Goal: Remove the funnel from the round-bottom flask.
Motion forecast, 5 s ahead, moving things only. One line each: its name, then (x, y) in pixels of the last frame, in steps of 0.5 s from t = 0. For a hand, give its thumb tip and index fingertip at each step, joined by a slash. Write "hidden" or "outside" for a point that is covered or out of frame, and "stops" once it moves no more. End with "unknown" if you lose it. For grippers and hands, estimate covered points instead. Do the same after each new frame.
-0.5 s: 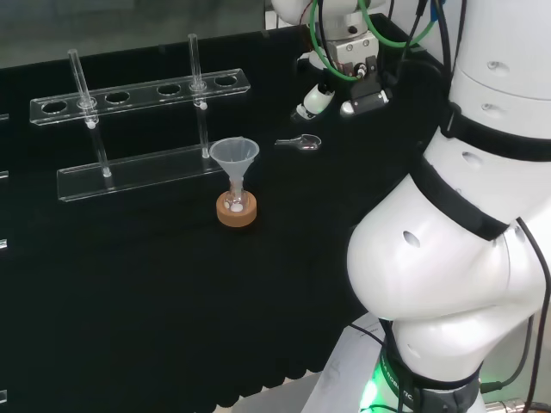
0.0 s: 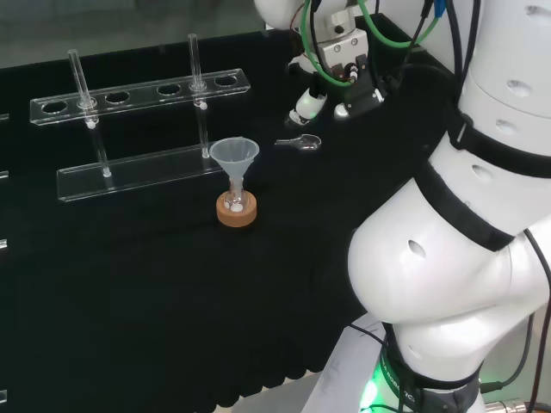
white and black robot hand: (288, 125)/(291, 73) (275, 123)/(279, 73) (261, 122)/(268, 73) (242, 134)/(251, 83) (222, 145)/(231, 96) (220, 152)/(227, 105) (217, 159)/(224, 115) (215, 164)/(221, 121) (214, 167)/(219, 124) (217, 170)/(222, 130) (221, 172)/(226, 137)

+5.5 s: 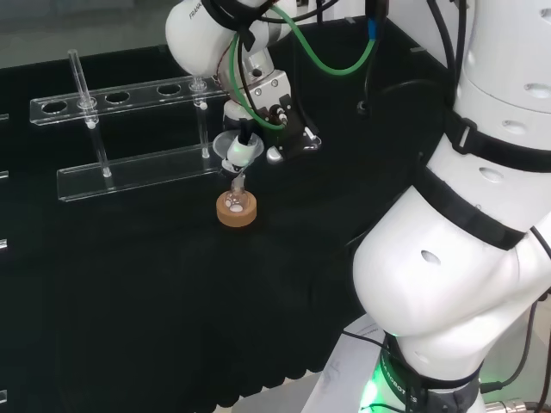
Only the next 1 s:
translucent plastic funnel: (238, 157) (234, 143) (240, 109)
white and black robot hand: (226, 173)/(230, 141) (221, 162)/(226, 128) (225, 129)/(231, 94)

